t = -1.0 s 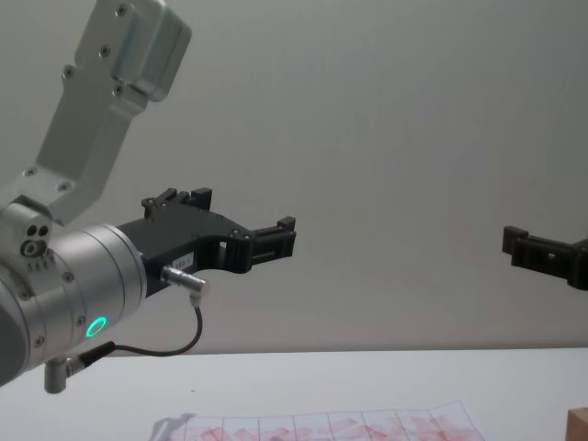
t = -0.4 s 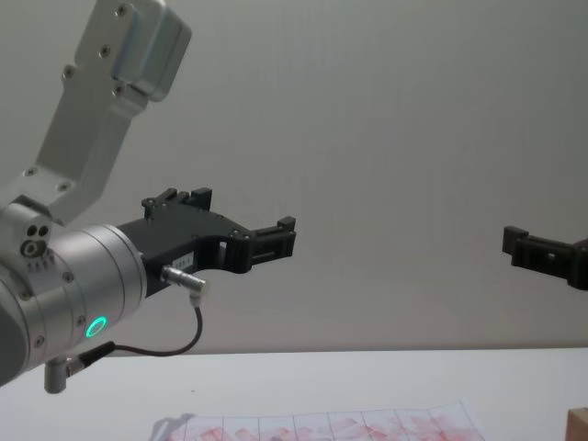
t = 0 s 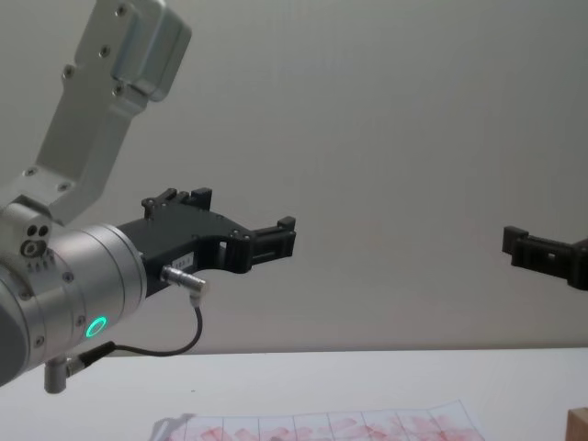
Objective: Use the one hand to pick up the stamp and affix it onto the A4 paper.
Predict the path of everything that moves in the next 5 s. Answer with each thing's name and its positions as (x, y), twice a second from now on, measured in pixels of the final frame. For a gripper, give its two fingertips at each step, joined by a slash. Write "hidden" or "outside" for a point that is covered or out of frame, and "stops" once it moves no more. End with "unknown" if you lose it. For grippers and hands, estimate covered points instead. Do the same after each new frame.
wooden stamp: (579, 427) (579, 427) (579, 427) (579, 427) (579, 427) (579, 427) (580, 427) (560, 408) (515, 368) (470, 327) (440, 367)
right gripper: (508, 239)/(586, 217) (558, 286)/(586, 265) outside outside (582, 432)/(586, 410) (573, 439)/(586, 420) (583, 439)/(586, 428) (564, 420)/(570, 412) (515, 375)/(530, 367) (466, 329)/(490, 323) (435, 369)/(461, 362)

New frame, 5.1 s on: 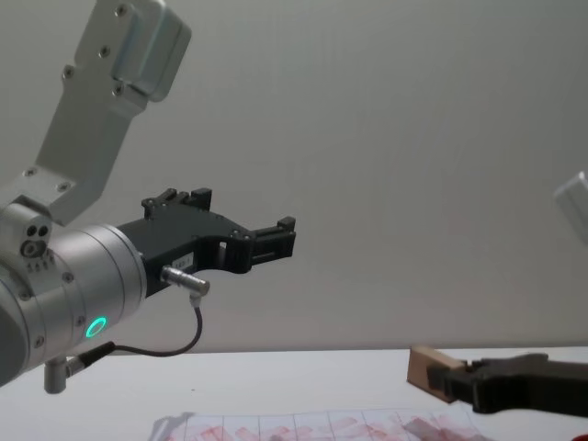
wooden stamp: (436, 374) (438, 394) (439, 414) (441, 435) (451, 373) (503, 307) (562, 343) (578, 381) (582, 410) (586, 434) (585, 427)
right gripper: (431, 376)/(458, 368) (433, 398)/(459, 390) (435, 419)/(461, 413) (436, 439)/(463, 435) (446, 379)/(472, 371) (498, 311)/(524, 303) (560, 347)/(582, 340) (586, 388)/(586, 380) outside outside (579, 435)/(586, 418)

